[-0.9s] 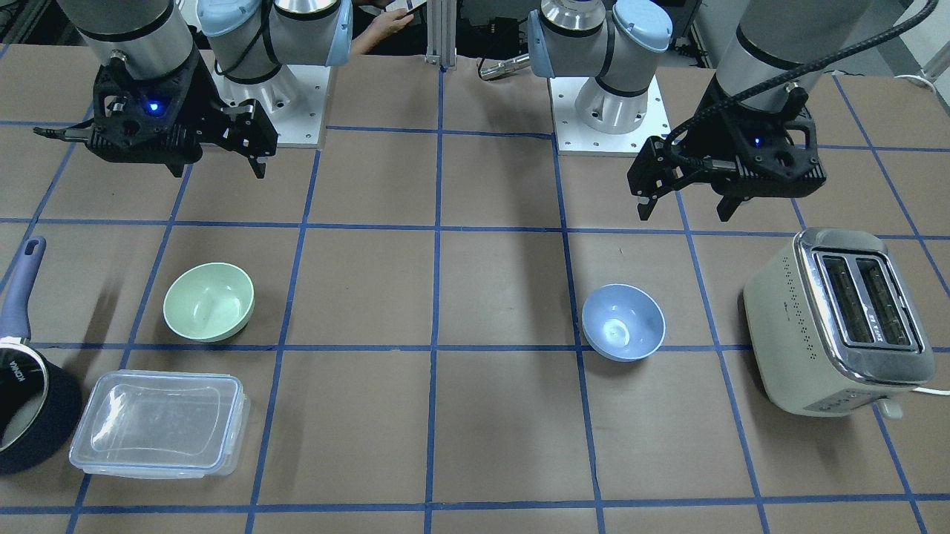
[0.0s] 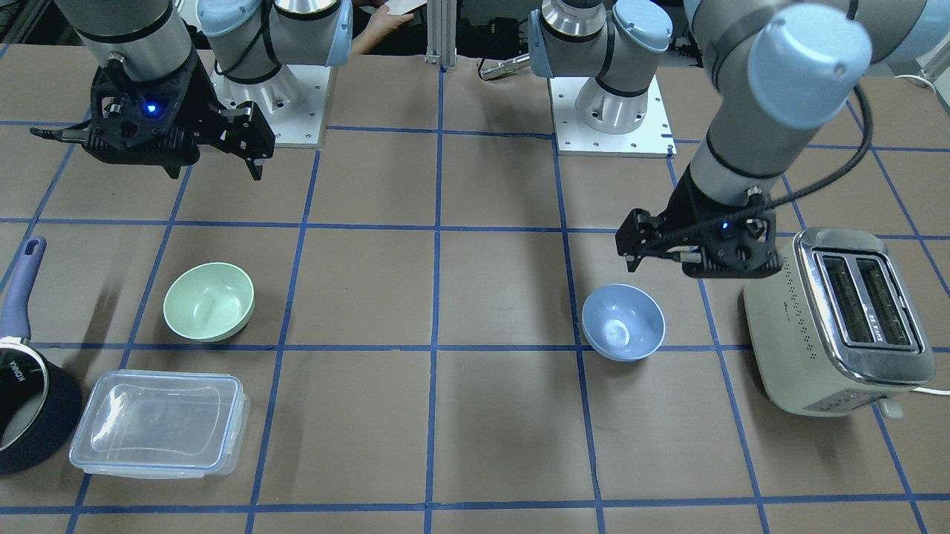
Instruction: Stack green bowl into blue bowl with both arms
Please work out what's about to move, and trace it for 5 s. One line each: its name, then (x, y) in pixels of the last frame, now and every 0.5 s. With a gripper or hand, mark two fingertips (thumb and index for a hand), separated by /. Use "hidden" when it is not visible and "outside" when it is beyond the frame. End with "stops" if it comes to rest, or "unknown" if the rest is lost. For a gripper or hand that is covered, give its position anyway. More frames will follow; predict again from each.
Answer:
green bowl: (209, 301) (209, 301) (209, 301) (209, 301) (209, 301) (209, 301) (207, 302) (195, 301) (188, 299) (224, 300) (329, 306)
blue bowl: (622, 322) (622, 322) (622, 322) (612, 324) (553, 324) (476, 325) (446, 333) (435, 337) stops
robot's left gripper: (700, 266)/(632, 266) (632, 322)/(576, 323) (604, 328)/(559, 328) (586, 333)/(579, 333) (517, 334)/(513, 334) (432, 332)/(428, 332) (414, 339)/(395, 340) (456, 345)/(397, 345) (601, 303)/(532, 302) (669, 210)/(597, 209) (704, 204)/(631, 205)
robot's right gripper: (257, 177)/(182, 175) (181, 216)/(109, 211) (146, 277)/(83, 274) (177, 299)/(120, 298) (194, 305)/(141, 307) (200, 309)/(157, 311) (183, 310)/(178, 310) (171, 306)/(167, 306) (147, 303)/(143, 303) (193, 305)/(190, 305) (335, 307)/(331, 307)

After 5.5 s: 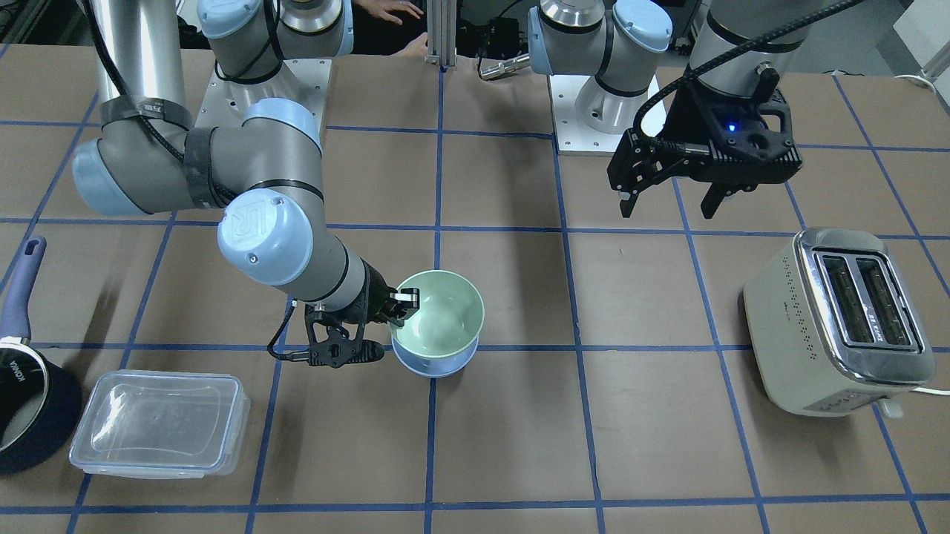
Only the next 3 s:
green bowl: (438, 313) (436, 322) (435, 332) stops
hand on the left: (399, 22)/(422, 15) (401, 29)/(416, 18) (404, 35)/(410, 21) (392, 41)/(403, 32) outside outside outside
robot's right gripper: (399, 318)/(396, 319) (403, 319)/(399, 319) (406, 332)/(383, 334) (349, 298)/(287, 298) (269, 210)/(197, 205) (253, 184)/(180, 179) (242, 176)/(167, 169)

